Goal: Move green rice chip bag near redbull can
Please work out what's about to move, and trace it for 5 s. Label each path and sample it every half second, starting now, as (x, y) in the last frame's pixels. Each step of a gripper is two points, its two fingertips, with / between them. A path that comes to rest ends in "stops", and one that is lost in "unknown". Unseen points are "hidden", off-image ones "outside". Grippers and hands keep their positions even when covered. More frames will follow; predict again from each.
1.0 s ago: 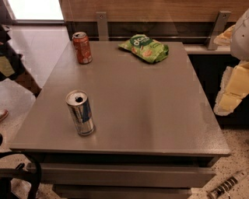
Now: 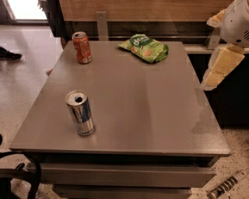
robot gripper with yellow fingers: (205, 88)/(208, 23) (184, 71)/(198, 14) (170, 59)/(189, 9) (160, 55)/(182, 11) (154, 54)/(176, 12) (144, 52)/(165, 19) (139, 55)/(159, 27) (140, 59)/(158, 32) (139, 65)/(156, 38) (139, 64)/(153, 43) (140, 61)/(149, 48)

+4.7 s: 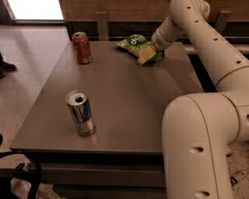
green rice chip bag: (141, 49) (142, 48) (142, 48) (144, 46) (151, 40) (158, 34) (168, 33) (177, 40) (175, 59) (165, 78) (156, 88)
robot gripper with yellow fingers: (139, 63)/(151, 46) (141, 61)/(148, 49) (141, 60)/(147, 51) (144, 58)/(150, 48) (151, 52)/(157, 42) (158, 46)/(163, 36) (169, 47)/(174, 36) (181, 56)/(185, 43) (183, 77)/(186, 60) (177, 97)/(180, 77) (170, 108)/(172, 86)

